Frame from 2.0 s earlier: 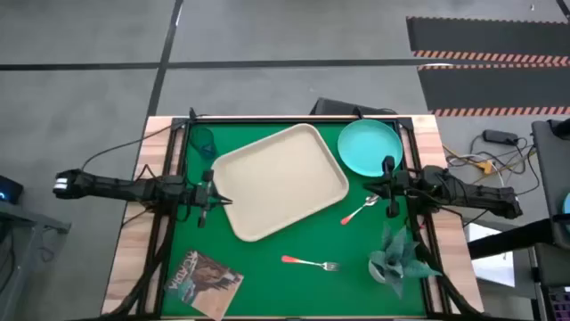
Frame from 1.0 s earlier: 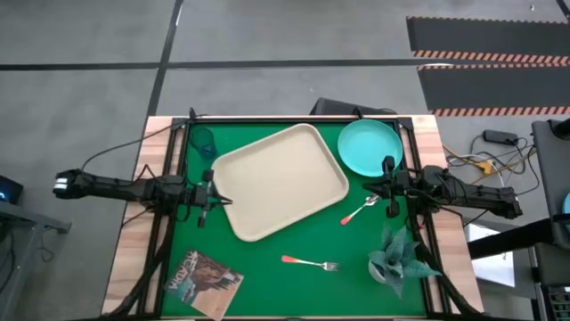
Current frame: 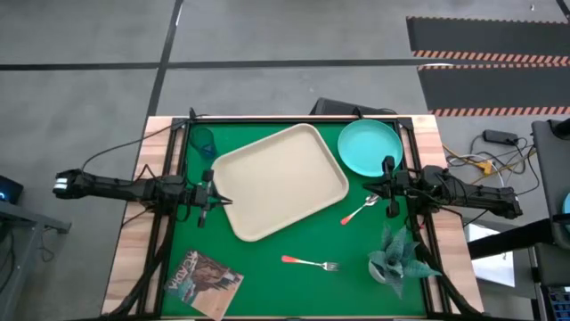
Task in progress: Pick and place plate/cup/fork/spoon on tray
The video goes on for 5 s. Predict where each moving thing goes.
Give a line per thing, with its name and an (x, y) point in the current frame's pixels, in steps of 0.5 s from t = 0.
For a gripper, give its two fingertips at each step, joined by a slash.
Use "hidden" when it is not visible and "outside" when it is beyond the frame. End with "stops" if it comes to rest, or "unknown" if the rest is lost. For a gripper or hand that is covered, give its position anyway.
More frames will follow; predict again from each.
left gripper: (232, 201)/(232, 202) (229, 194)/(229, 196) (226, 188)/(226, 190) (222, 185)/(222, 186) (216, 175)/(216, 177) (227, 157)/(228, 158) (244, 150)/(245, 151) (238, 140)/(240, 141) (209, 134)/(211, 135) (200, 135)/(202, 137) (200, 134)/(205, 139)
right gripper: (362, 185)/(362, 186) (366, 181)/(366, 182) (370, 177)/(370, 178) (377, 172)/(376, 174) (392, 159)/(392, 160) (413, 155)/(412, 157) stops

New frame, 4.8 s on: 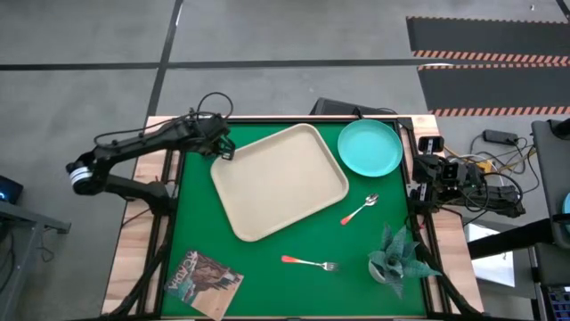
left gripper: (202, 135)/(205, 137) (198, 133)/(205, 141) (196, 132)/(205, 143) (196, 133)/(206, 145) (196, 134)/(206, 145) (196, 137)/(205, 148) (195, 141)/(205, 152) (195, 141)/(205, 152) (198, 147)/(202, 152) stops

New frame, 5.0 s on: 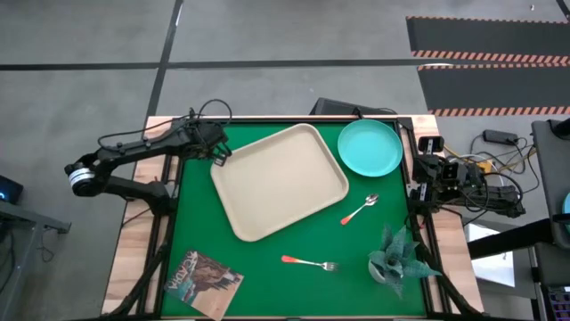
translucent blue cup: hidden hidden (233, 142) (249, 153) (272, 170) hidden hidden hidden hidden hidden hidden
left gripper: (199, 147)/(201, 149) (210, 144)/(212, 145) (230, 145)/(232, 147) (244, 155)/(246, 157) (265, 170)/(267, 172) (255, 178)/(256, 180) (243, 178)/(245, 180) (241, 180)/(243, 182) (240, 181)/(241, 183) (237, 181)/(239, 183) (232, 180)/(234, 181)

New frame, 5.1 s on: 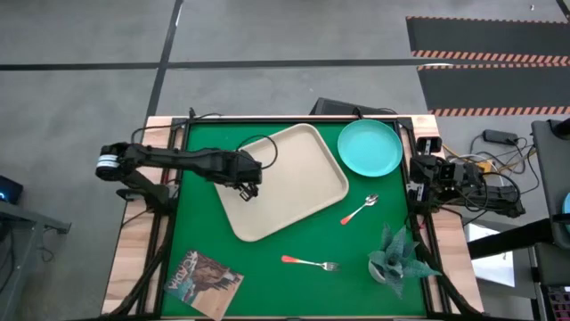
left gripper: (231, 179)/(232, 181) (230, 177)/(231, 179) (229, 175)/(231, 177) (228, 174)/(229, 176) (226, 175)/(228, 177) (225, 176)/(227, 177) (225, 176)/(227, 177) (225, 176)/(227, 177) (224, 174)/(228, 179) (222, 171)/(230, 180) (224, 166)/(232, 176)

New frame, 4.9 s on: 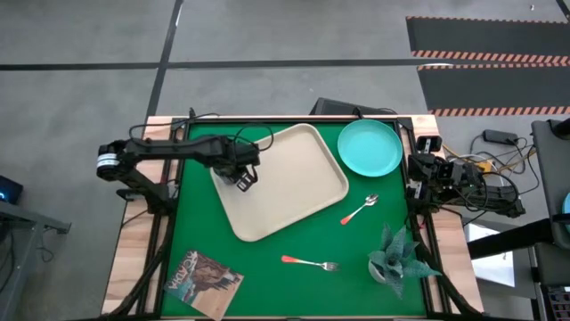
left gripper: (222, 169)/(231, 178) (231, 156)/(238, 165) (254, 155)/(259, 163) (269, 152)/(271, 160) (252, 146)/(254, 154) (243, 146)/(246, 154) stops
right gripper: (409, 155)/(408, 157) (409, 155)/(408, 157) (405, 155)/(404, 157) (398, 154)/(397, 156) (375, 147)/(374, 149) (349, 139)/(348, 141) (344, 141)/(343, 143) (348, 150)/(347, 152) (356, 157)/(353, 164) (359, 162)/(355, 171) (362, 165)/(360, 175)

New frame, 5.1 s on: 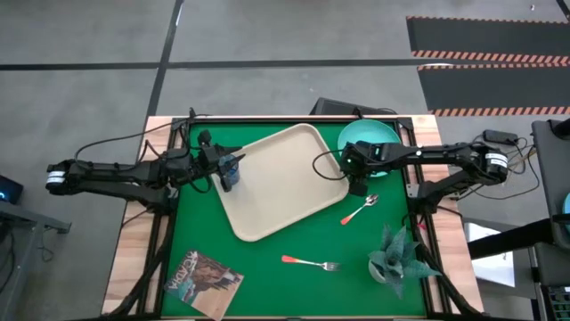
turquoise plate: (370, 148) (370, 148) (370, 148) (369, 147) (368, 144) (365, 141) (361, 137) (358, 136) (350, 132) (338, 130) (329, 135)
right gripper: (363, 166)/(361, 176) (364, 168)/(361, 177) (364, 171)/(362, 178) (364, 173)/(363, 176) (364, 172)/(363, 173) (362, 169)/(361, 170) (359, 165)/(358, 167) (357, 164)/(356, 166) (352, 160)/(351, 162) (344, 159)/(343, 160) (338, 163)/(337, 165)

